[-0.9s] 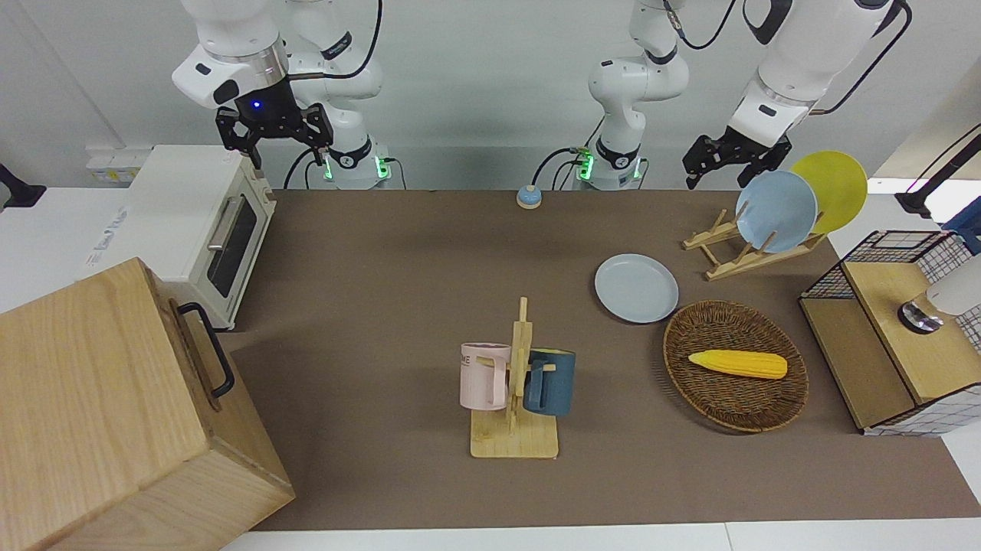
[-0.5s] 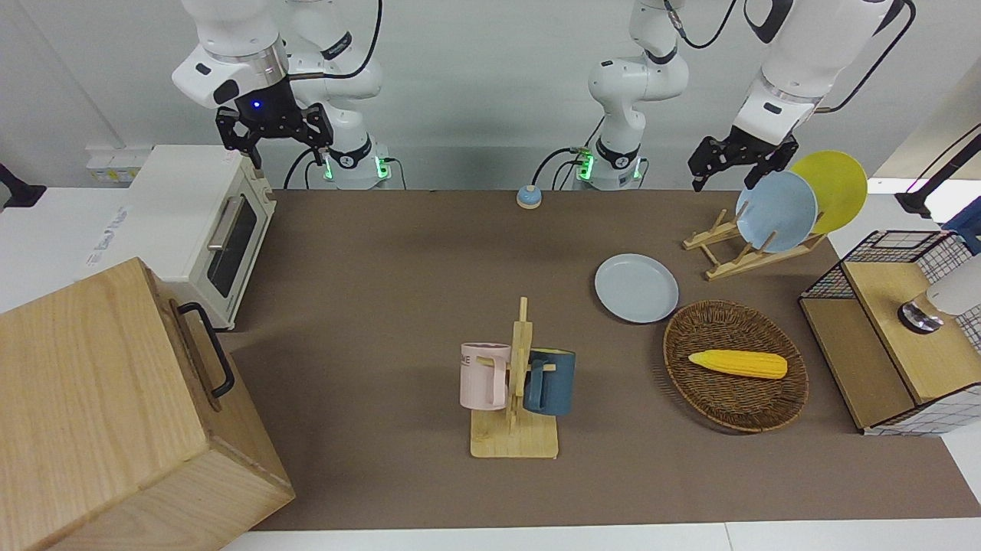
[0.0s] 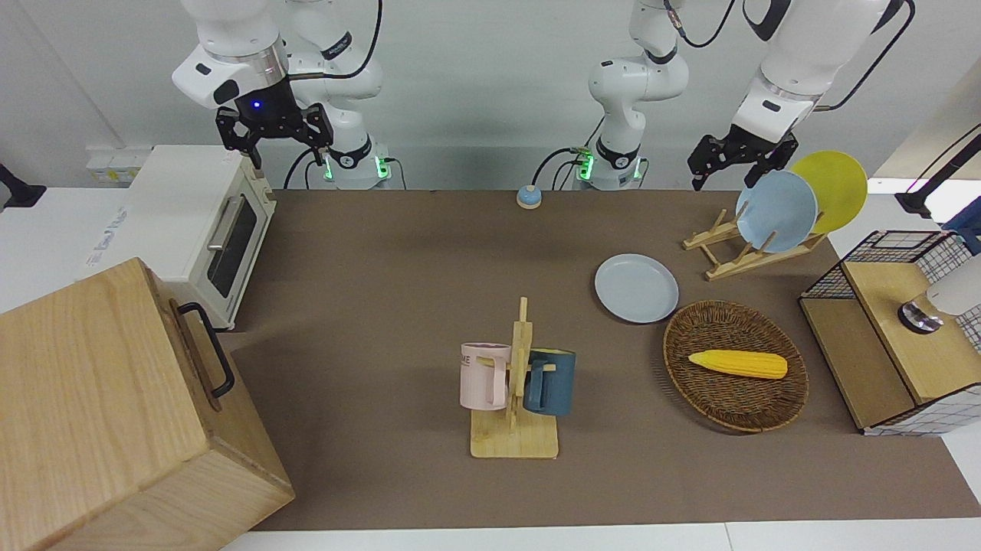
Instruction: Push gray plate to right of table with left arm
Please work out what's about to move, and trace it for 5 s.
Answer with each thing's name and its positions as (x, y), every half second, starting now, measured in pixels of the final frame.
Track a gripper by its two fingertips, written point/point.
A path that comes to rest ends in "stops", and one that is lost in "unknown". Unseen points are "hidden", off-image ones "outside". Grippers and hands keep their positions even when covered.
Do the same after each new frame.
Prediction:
gray plate: (636, 288) (636, 288) (636, 288) (636, 288) (636, 288) (635, 288) (635, 288) (609, 284) (547, 279) (526, 273) (479, 266)
right gripper: (696, 190)/(748, 188) (692, 188)/(744, 187) (686, 224)/(730, 222) (681, 262)/(715, 261) (674, 270)/(699, 269) (667, 275)/(682, 275) (661, 280)/(665, 282) (637, 279)/(641, 281) (575, 269)/(579, 271) (553, 264)/(558, 266) (508, 255)/(513, 257)

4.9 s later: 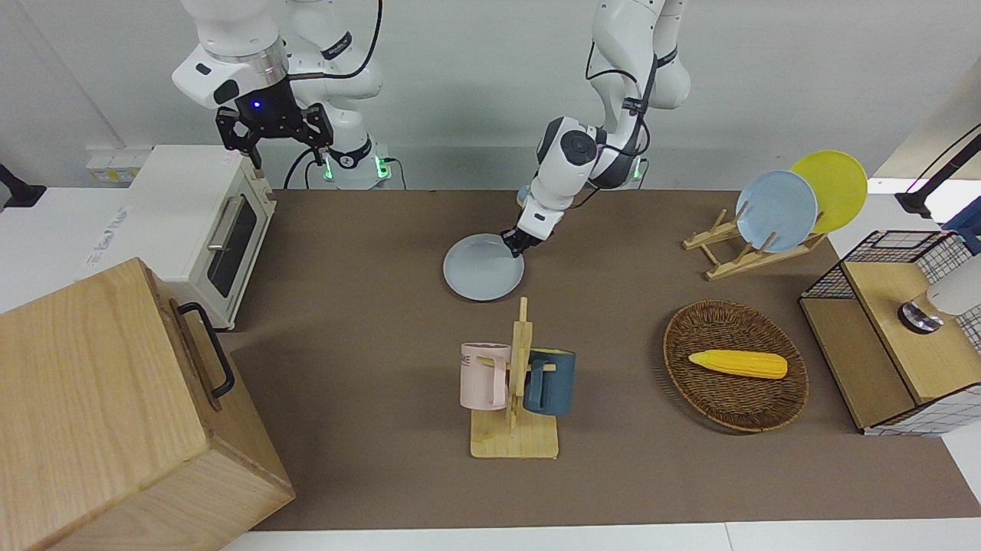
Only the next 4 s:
gray plate: (483, 266) (456, 262) (445, 260) (436, 259) stops
right gripper: (512, 256)/(517, 257) (485, 251)/(488, 253) (474, 249)/(478, 250) (463, 247)/(471, 247) (459, 246)/(484, 244) (469, 243)/(508, 240) (586, 234)/(633, 239) (657, 224)/(708, 227) (696, 187)/(750, 190)

